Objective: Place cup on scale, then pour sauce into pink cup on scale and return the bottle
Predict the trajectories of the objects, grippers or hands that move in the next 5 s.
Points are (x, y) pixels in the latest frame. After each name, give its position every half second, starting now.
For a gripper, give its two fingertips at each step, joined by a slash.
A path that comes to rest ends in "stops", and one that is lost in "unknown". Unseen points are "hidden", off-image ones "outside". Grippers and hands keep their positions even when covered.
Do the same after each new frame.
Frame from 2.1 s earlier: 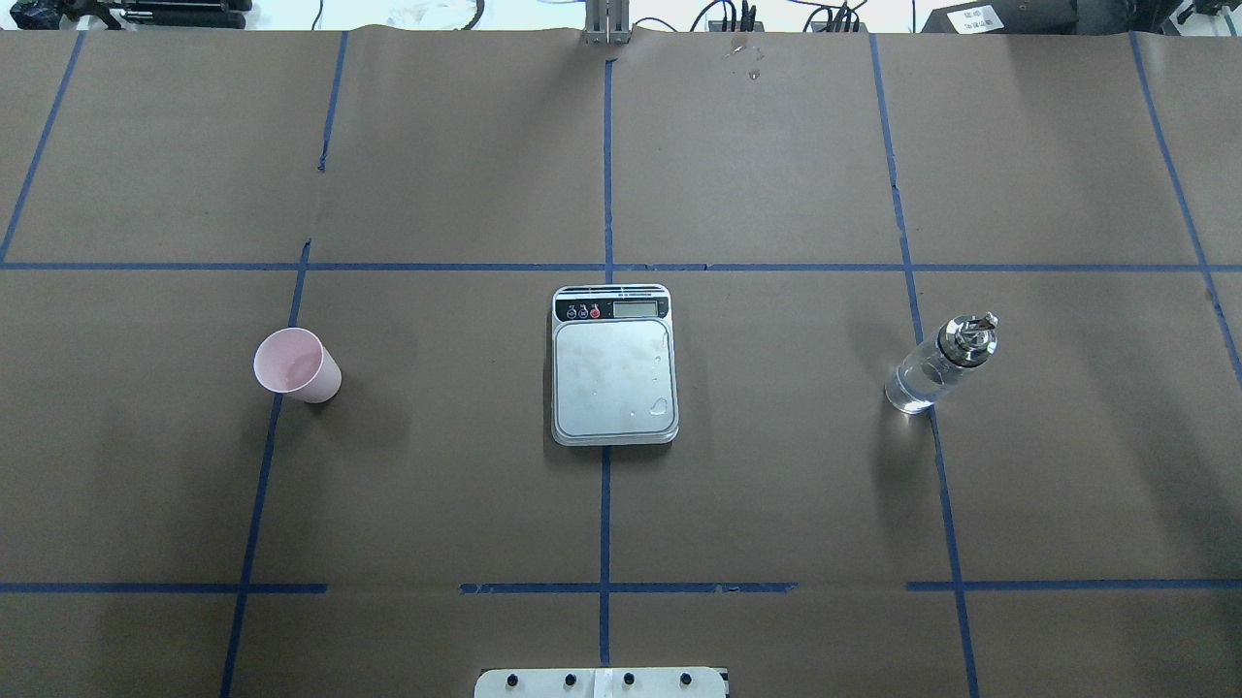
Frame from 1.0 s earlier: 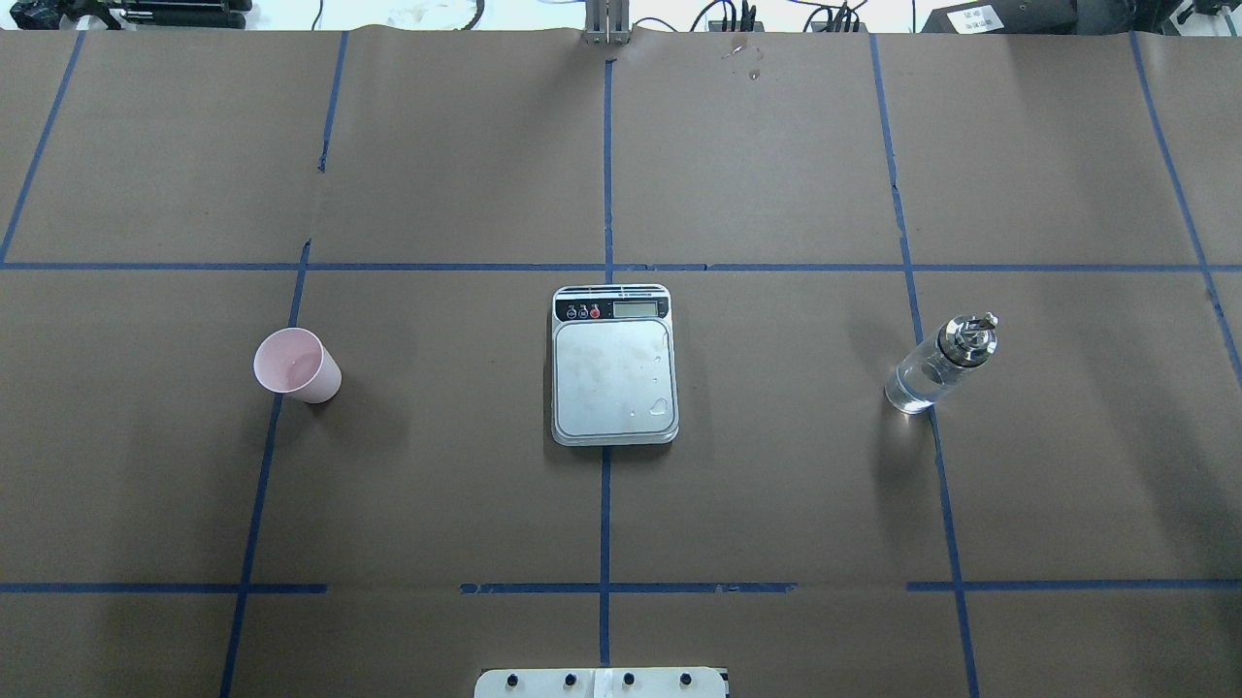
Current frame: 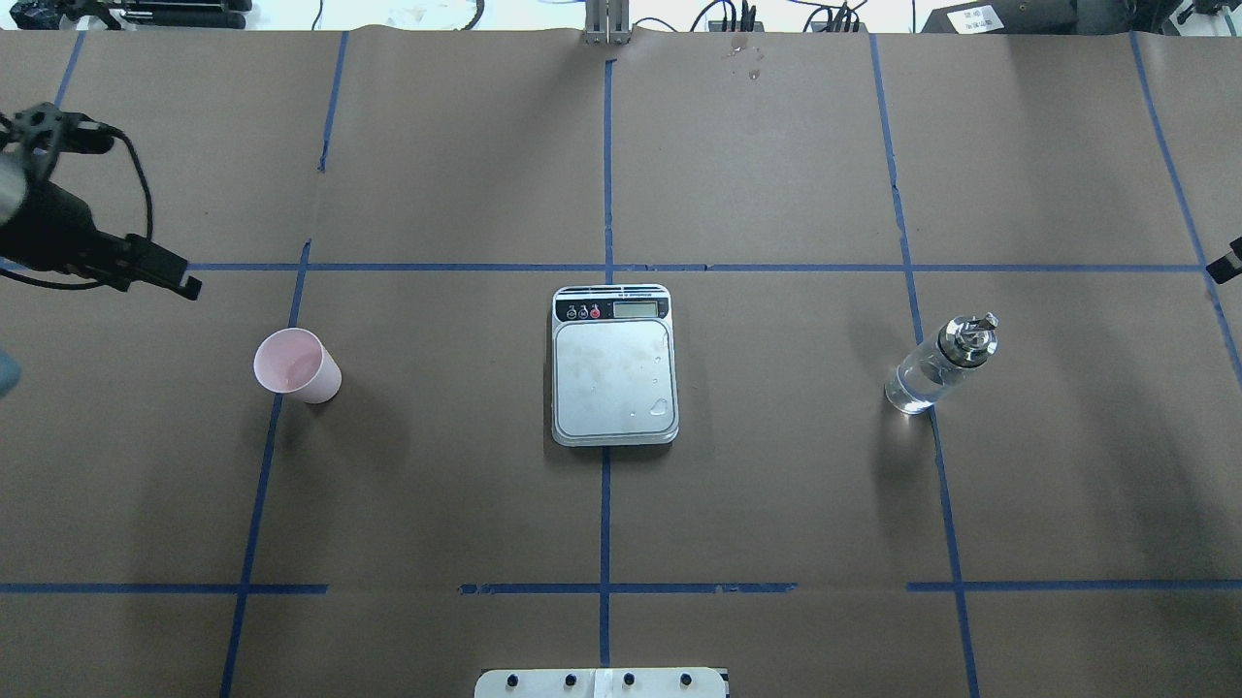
pink cup: (299, 366) (299, 366) (299, 366) (307, 361) (387, 312) (510, 314) (604, 344) stops
robot's left gripper: (131, 283)/(195, 292) (211, 330)/(275, 336) (236, 356)/(294, 363) (278, 372)/(286, 373) (353, 312)/(355, 312) (508, 317)/(511, 316) (570, 351)/(573, 350) (582, 350)/(585, 350) (579, 360)/(606, 353) (568, 319)/(609, 307) (524, 269)/(568, 254)
robot's right gripper: (1213, 278)/outside (1204, 274)/outside (1203, 277)/outside (1203, 278)/outside (1203, 278)/outside (1203, 276)/outside (1203, 276)/outside (1203, 276)/outside (1200, 275)/outside (1145, 284)/(1196, 260) (1055, 359)/(1105, 340)

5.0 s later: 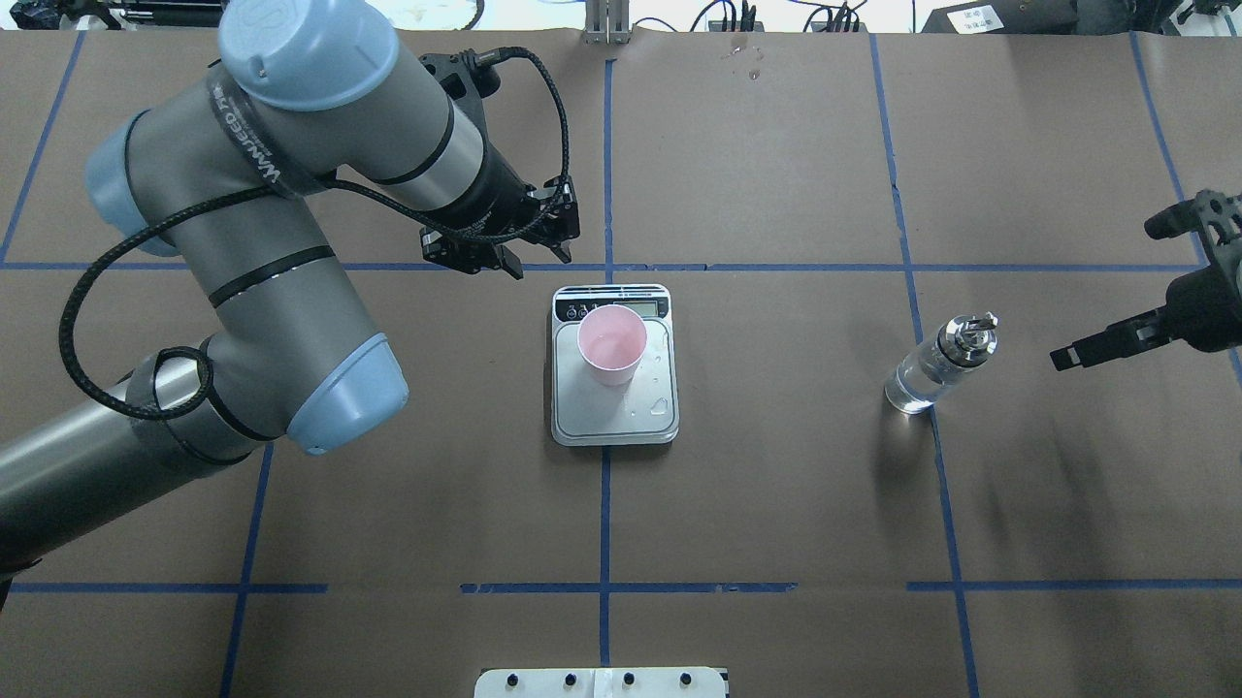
robot's left gripper: (523, 268)/(567, 253) (490, 238)/(533, 222) (411, 209)/(453, 197) (364, 199)/(406, 189) (339, 183)/(384, 175) (336, 181)/(381, 174) (335, 180)/(379, 173) (327, 182)/(371, 175) stops
robot's right gripper: (1053, 362)/(1103, 343) (959, 439)/(1016, 428) (910, 440)/(975, 430) (904, 413)/(974, 406) (909, 406)/(981, 402) (896, 397)/(967, 394) (893, 389)/(964, 386) (897, 382)/(969, 380) (884, 375)/(956, 373) (884, 369)/(953, 368) (891, 363)/(952, 362)

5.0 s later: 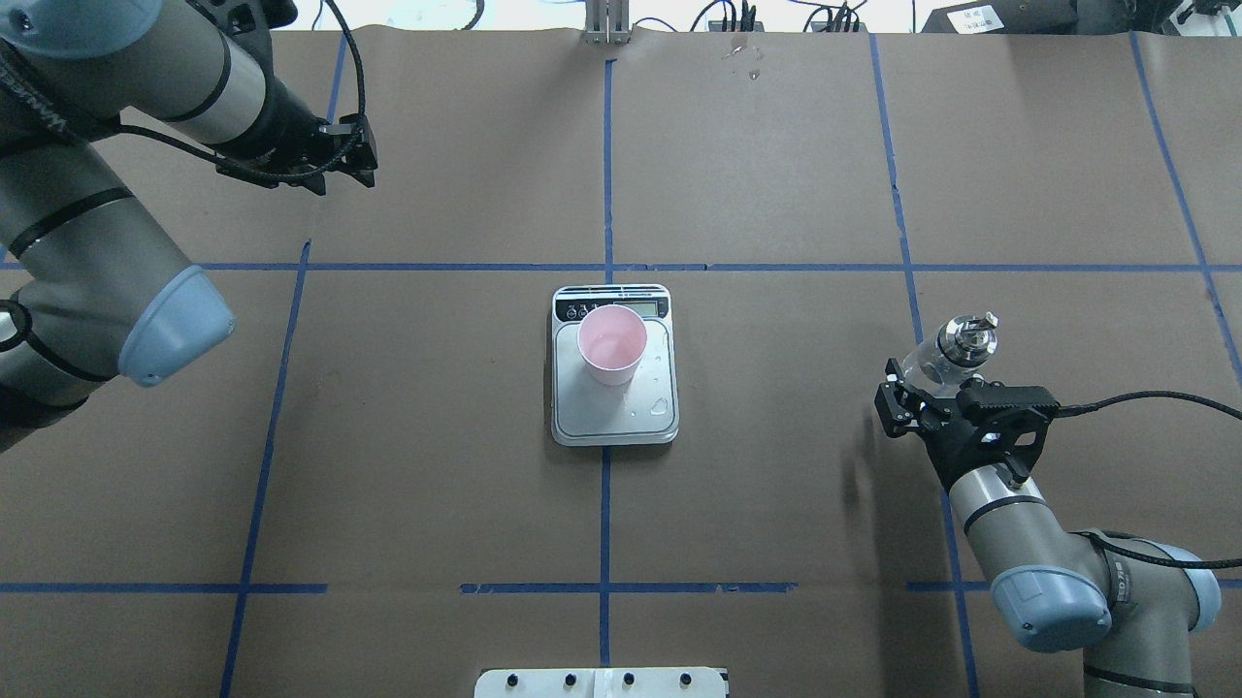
clear glass bottle with metal spout: (939, 364) (941, 359) (941, 345) (904, 330) (863, 326) (807, 322) (750, 307) (743, 297) stops
robot's left gripper: (325, 184)/(370, 176) (323, 183)/(368, 175) (322, 177)/(367, 170) (322, 175)/(367, 167) (320, 175)/(364, 169) (280, 174)/(324, 175) (163, 177)/(211, 186) (80, 177)/(159, 196) (73, 191)/(152, 206) stops
robot's right gripper: (892, 363)/(952, 362) (899, 354)/(949, 354) (896, 340)/(948, 339) (864, 326)/(917, 322) (826, 320)/(880, 312) (782, 332)/(835, 313) (738, 318)/(785, 290) (744, 306)/(782, 272) (752, 309)/(778, 271) (754, 309)/(770, 267) (760, 300)/(768, 257)

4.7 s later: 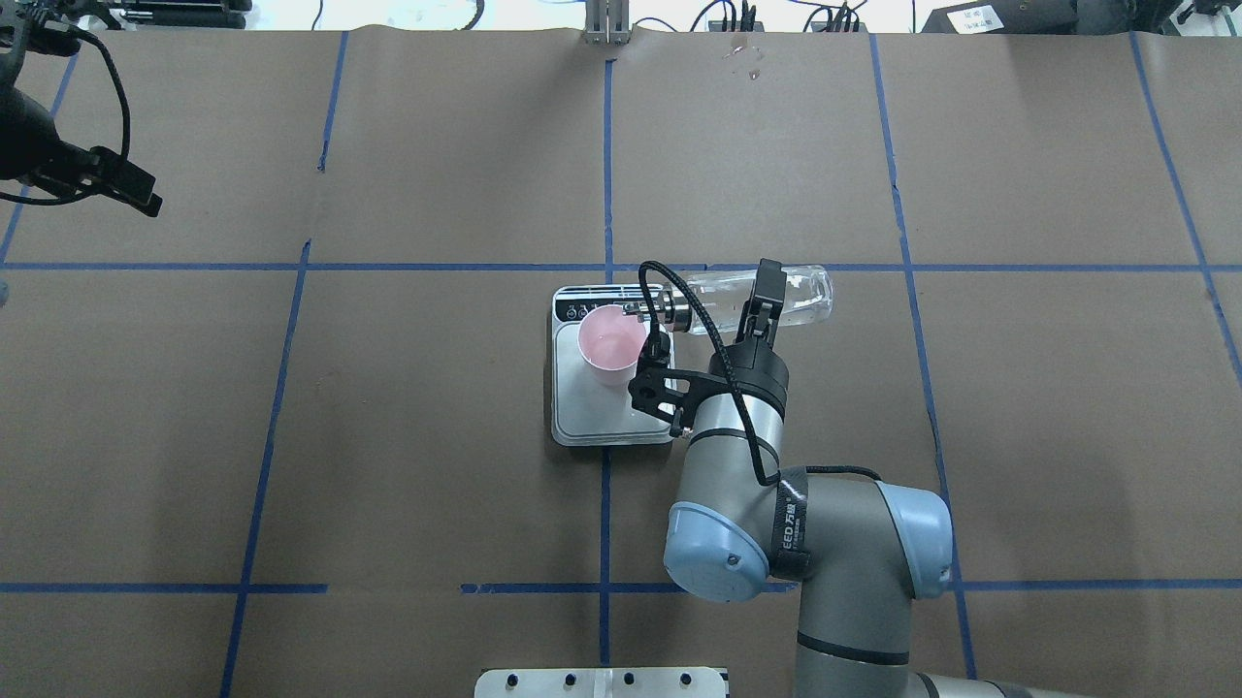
clear glass bottle with metal spout: (747, 299) (751, 288) (757, 281) (758, 273) (759, 267) (760, 265) (768, 257) (779, 254) (790, 264) (784, 287) (763, 300)
robot's right gripper: (756, 307)/(769, 264) (763, 293)/(767, 250) (775, 285)/(771, 242) (780, 276)/(767, 233) (784, 269)/(765, 227) (784, 266)/(764, 224) (786, 258)/(768, 215) (798, 256)/(785, 211) (806, 268)/(810, 224) (788, 294)/(815, 256) (764, 312)/(812, 288)

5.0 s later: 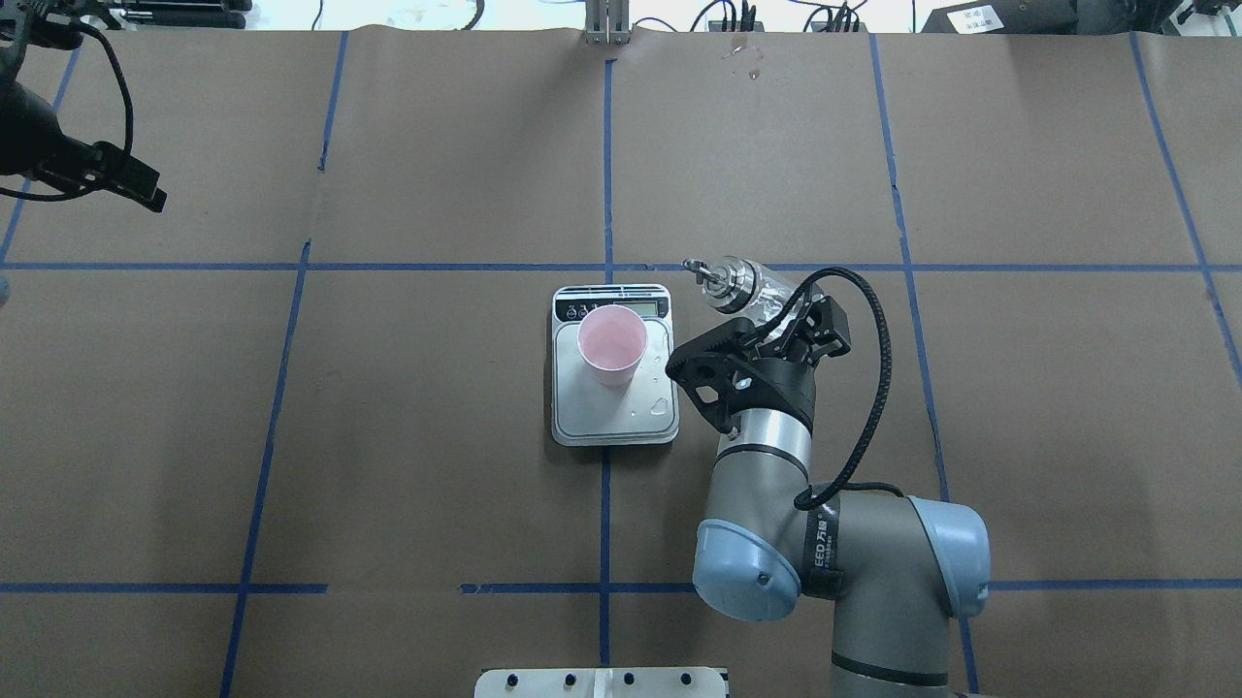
clear glass bottle with metal spout: (763, 301) (793, 314) (875, 326) (898, 330) (921, 334) stops
robot's right gripper: (764, 313)/(812, 289) (763, 315)/(820, 312) (831, 322)/(884, 328) (876, 325)/(926, 334) (885, 327)/(935, 335) (889, 328)/(939, 336) (890, 330)/(940, 337) (881, 335)/(953, 346) (883, 335)/(956, 346) (887, 355)/(961, 364) (904, 392)/(979, 397)

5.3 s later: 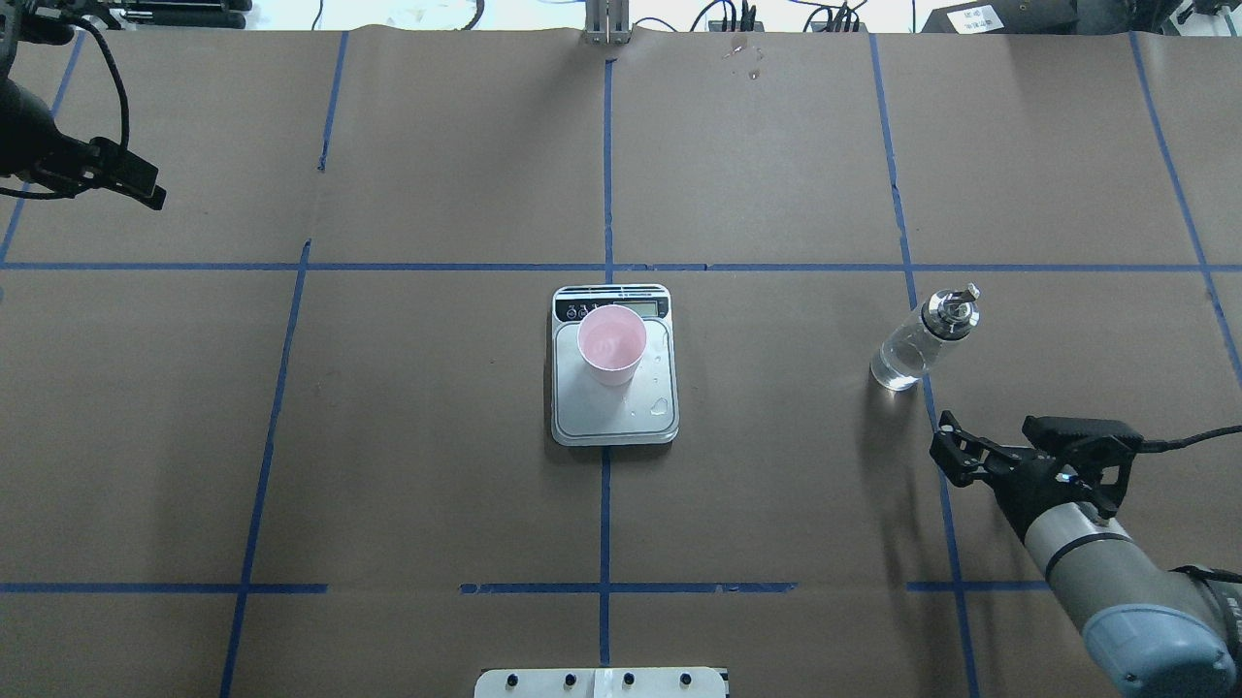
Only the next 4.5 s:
robot's left gripper: (78, 188)/(158, 200) (74, 192)/(154, 204) (22, 180)/(105, 192) outside outside outside outside outside outside outside
robot's right gripper: (945, 416)/(1022, 421) (1005, 436)/(1082, 440) (1045, 405)/(1124, 405) (1109, 351)/(1187, 345) outside outside outside outside outside outside

